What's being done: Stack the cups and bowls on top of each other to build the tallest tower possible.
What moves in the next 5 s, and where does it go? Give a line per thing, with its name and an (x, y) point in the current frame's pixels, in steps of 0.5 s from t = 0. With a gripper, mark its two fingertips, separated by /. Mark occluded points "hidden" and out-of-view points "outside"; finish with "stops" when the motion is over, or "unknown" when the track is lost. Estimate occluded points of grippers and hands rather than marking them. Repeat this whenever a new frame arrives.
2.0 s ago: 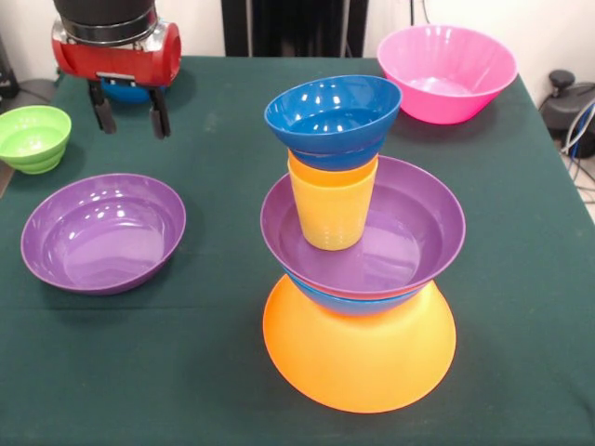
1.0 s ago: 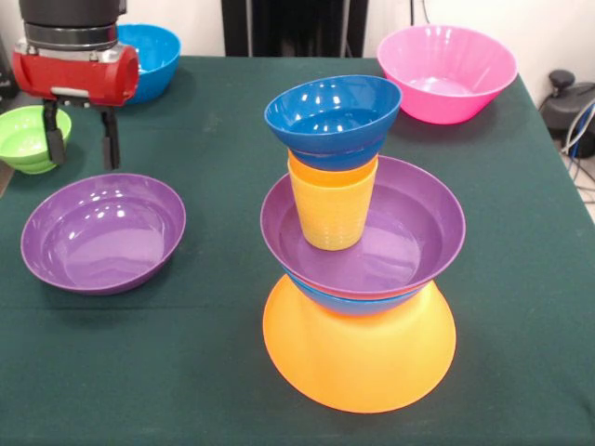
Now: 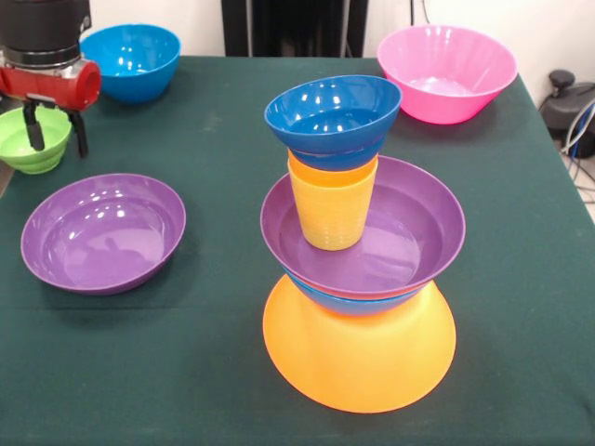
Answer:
small green bowl: (31, 138) (31, 138) (30, 138) (29, 138) (30, 131) (42, 130) (50, 130) (40, 133) (44, 135) (47, 137) (47, 138)
robot gripper: (39, 149)/(84, 156) (25, 134)/(68, 145) (17, 125)/(58, 135) (19, 123)/(53, 133) (28, 123)/(56, 126) (39, 127)/(70, 130) (54, 137)/(89, 145) (63, 141)/(102, 152) (67, 142)/(107, 151) (71, 144)/(107, 149) (77, 156)/(92, 157)

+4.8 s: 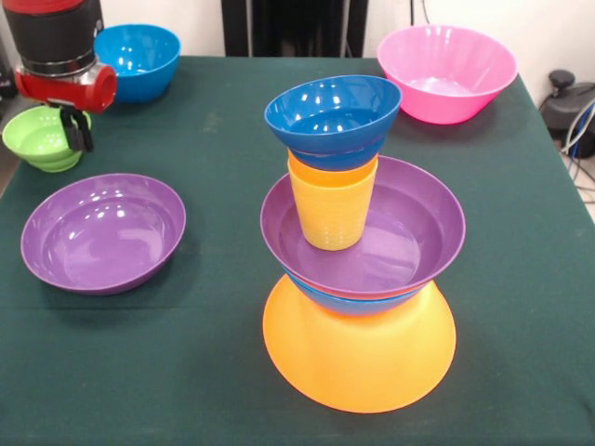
small green bowl: (47, 138) (47, 138) (37, 135) (35, 139) (34, 140) (34, 140) (34, 140) (34, 140) (34, 140) (32, 139) (22, 138)
robot gripper: (76, 150)/(89, 151) (79, 164)/(97, 167) (59, 154)/(99, 162) (20, 131)/(61, 140) (12, 123)/(53, 134) (31, 129)/(72, 139) (41, 137)/(81, 145) (40, 142)/(80, 149) (41, 144)/(82, 152) (54, 148)/(82, 154) (50, 146)/(63, 151)

